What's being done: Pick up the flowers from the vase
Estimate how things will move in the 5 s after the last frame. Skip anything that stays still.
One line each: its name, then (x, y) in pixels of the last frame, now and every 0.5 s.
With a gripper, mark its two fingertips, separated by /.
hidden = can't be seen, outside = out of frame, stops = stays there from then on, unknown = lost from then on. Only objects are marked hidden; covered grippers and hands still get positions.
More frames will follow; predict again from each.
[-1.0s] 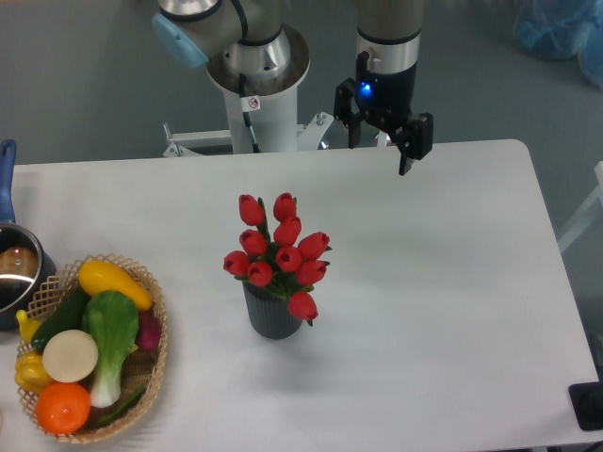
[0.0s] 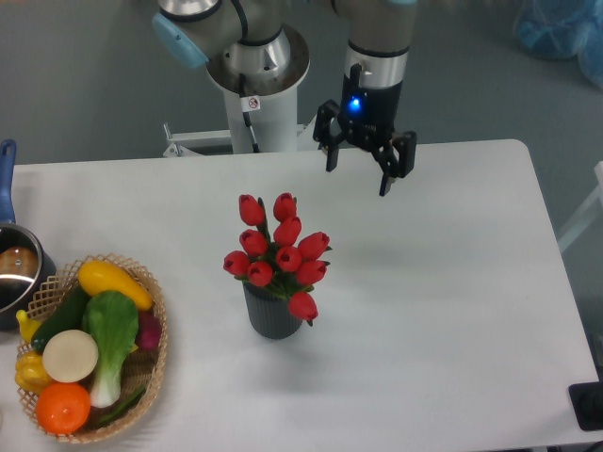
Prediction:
gripper: (380, 192)/(331, 170) (363, 211)/(316, 188) (342, 224)/(296, 198) (333, 239)/(287, 209) (323, 255)/(278, 222) (322, 261)/(276, 226) (315, 263)/(271, 228) (307, 272)/(264, 235) (300, 278)/(258, 240) (294, 283)/(252, 244) (292, 284)/(253, 247)

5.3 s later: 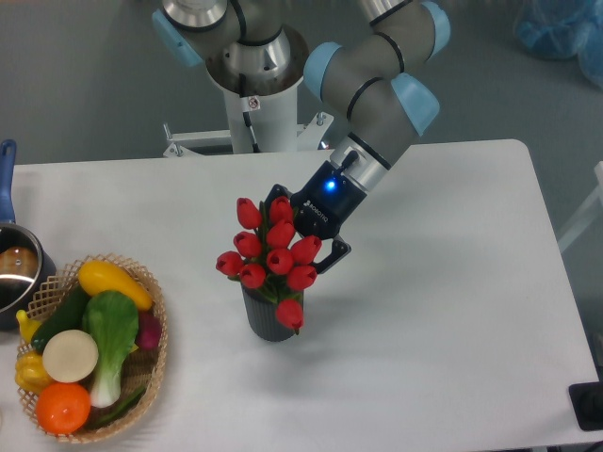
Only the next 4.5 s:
red tulip bouquet: (271, 263) (267, 263) (260, 261) (256, 252) (261, 237) (280, 222) (299, 207) (304, 193) (317, 180) (338, 171)
gripper: (286, 283)/(255, 253) (279, 281)/(255, 258) (276, 279)/(255, 259) (266, 272)/(246, 252) (269, 260)/(247, 239) (290, 246)/(266, 225) (304, 240)/(278, 218) (302, 225)/(275, 201) (304, 217)/(276, 192) (337, 208)/(307, 183)

